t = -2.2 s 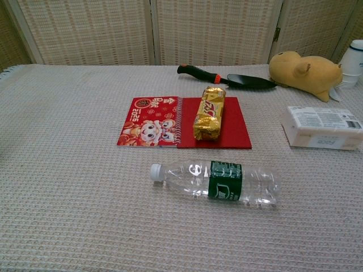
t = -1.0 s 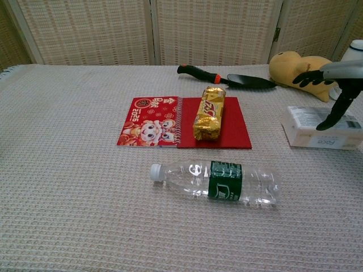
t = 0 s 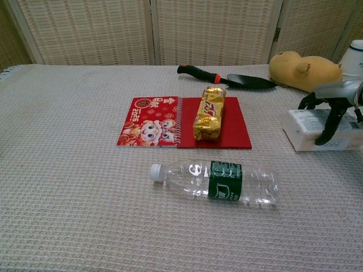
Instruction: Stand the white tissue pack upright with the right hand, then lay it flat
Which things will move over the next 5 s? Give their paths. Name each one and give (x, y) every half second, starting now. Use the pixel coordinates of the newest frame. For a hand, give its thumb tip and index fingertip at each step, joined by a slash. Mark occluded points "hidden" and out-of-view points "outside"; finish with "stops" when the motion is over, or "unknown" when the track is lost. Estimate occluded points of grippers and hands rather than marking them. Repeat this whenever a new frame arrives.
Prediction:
white tissue pack: (326, 130) (316, 117) (308, 94) (313, 102) (309, 114) (319, 120) stops
right robot hand: (316, 143)/(299, 110) (304, 129)/(294, 95) (306, 93)/(307, 68) (317, 98)/(318, 77) (314, 112)/(316, 90) (325, 123)/(326, 96) (323, 127)/(326, 100) (335, 119)/(325, 86) (355, 102)/(329, 62) (360, 91)/(336, 50) (353, 106)/(324, 64)

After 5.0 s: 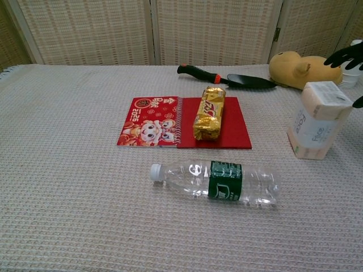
white tissue pack: (320, 120) (320, 120) (320, 120) (321, 119) (319, 113) (306, 103) (292, 99) (283, 107) (289, 118) (299, 125) (300, 126)
right robot hand: (353, 106)/(324, 64) (337, 113)/(307, 74) (331, 114)/(303, 81) (330, 113)/(307, 84) (329, 108)/(310, 79) (321, 99)/(306, 72) (309, 97)/(298, 70) (302, 106)/(292, 79) (313, 122)/(300, 95) (326, 135)/(310, 107) (328, 136)/(310, 104)

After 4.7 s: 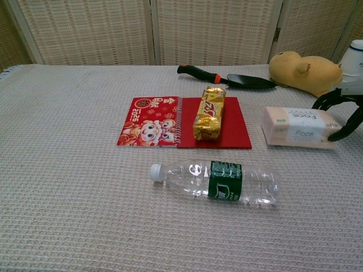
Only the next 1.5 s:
right robot hand: (328, 139)/(312, 110) (328, 134)/(308, 100) (350, 103)/(337, 66) (362, 85)/(354, 45)

